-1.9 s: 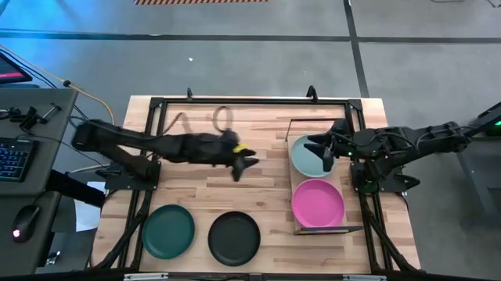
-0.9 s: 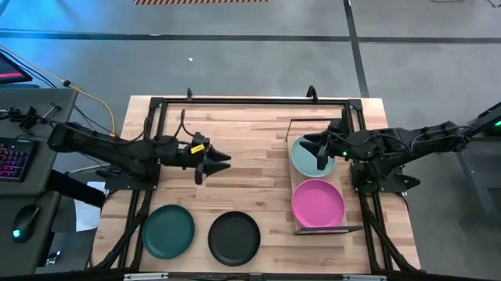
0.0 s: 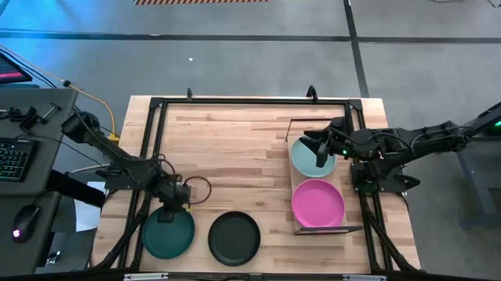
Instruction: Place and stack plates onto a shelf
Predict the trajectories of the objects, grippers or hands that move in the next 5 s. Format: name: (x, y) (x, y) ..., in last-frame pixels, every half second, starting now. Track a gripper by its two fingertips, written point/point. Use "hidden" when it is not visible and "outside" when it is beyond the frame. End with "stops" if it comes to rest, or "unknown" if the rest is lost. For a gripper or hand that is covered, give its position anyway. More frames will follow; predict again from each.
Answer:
dark green plate: (168, 232) (167, 229) (184, 229) (206, 204) (241, 193) (289, 197) (313, 197) (315, 197) (317, 201) stops
robot's left gripper: (179, 202)/(178, 210) (180, 204)/(179, 211) (181, 203)/(181, 203) (193, 171)/(193, 171) (227, 177)/(227, 177) (275, 180)/(275, 180) (296, 179)/(296, 179) (299, 177)/(301, 179) (297, 175)/(301, 181) (269, 139)/(272, 147) (242, 151)/(244, 158)
robot's right gripper: (300, 138)/(304, 133) (302, 146)/(305, 140) (303, 148)/(306, 142) (303, 148)/(307, 142) (304, 162)/(306, 156) (313, 154)/(314, 148) (314, 152)/(316, 147) (314, 152)/(316, 147) (314, 152)/(316, 147) (313, 152)/(315, 146) (302, 158)/(304, 151)

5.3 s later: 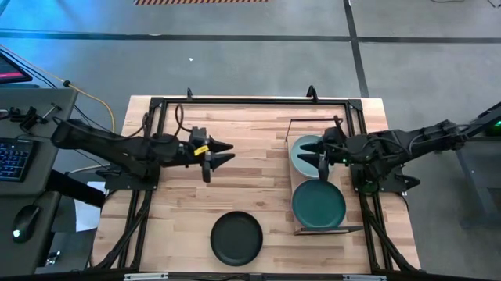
black plate: (236, 239) (236, 239) (236, 239) (236, 239) (237, 238) (245, 229) (274, 208) (304, 186) (320, 201) (321, 204) (320, 205)
robot's left gripper: (234, 146)/(235, 154) (225, 142)/(226, 150) (225, 142)/(226, 150) (225, 142)/(226, 149) (225, 142)/(226, 149) (225, 142)/(226, 149) (224, 140)/(226, 148) (223, 135)/(225, 143) (223, 135)/(225, 142) (222, 132)/(224, 139) (221, 131)/(224, 138)
robot's right gripper: (298, 155)/(301, 148) (261, 191)/(263, 185) (249, 218)/(252, 212) (251, 222)/(254, 216) (254, 222)/(255, 219) (253, 206)/(253, 206) (266, 176)/(266, 176) (317, 169)/(317, 169) (331, 179)/(331, 179) (329, 184)/(329, 184) (329, 185)/(330, 183)

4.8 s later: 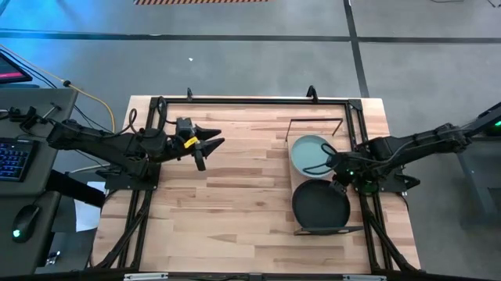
robot's left gripper: (221, 131)/(224, 138) (221, 131)/(224, 138) (217, 132)/(219, 139) (207, 130)/(208, 137) (209, 134)/(209, 140) (201, 140)/(201, 140) (195, 141)/(195, 141) (194, 146)/(194, 146) (194, 150)/(194, 150) (197, 154)/(197, 154) (197, 154)/(197, 154)
robot's right gripper: (331, 186)/(331, 186) (321, 186)/(325, 181) (321, 173)/(325, 168) (298, 154)/(298, 145) (296, 155)/(296, 145) (296, 155)/(296, 145) (296, 155)/(296, 145) (296, 155)/(296, 146) (295, 156)/(295, 148) (297, 161)/(297, 153) (316, 160)/(315, 157)

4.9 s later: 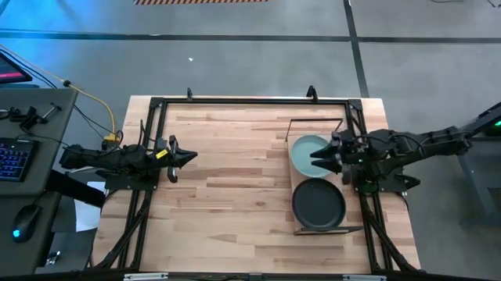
robot's right gripper: (311, 162)/(310, 156) (327, 155)/(327, 155) (325, 159)/(325, 159) (320, 164)/(320, 164) (316, 170)/(316, 170) stops

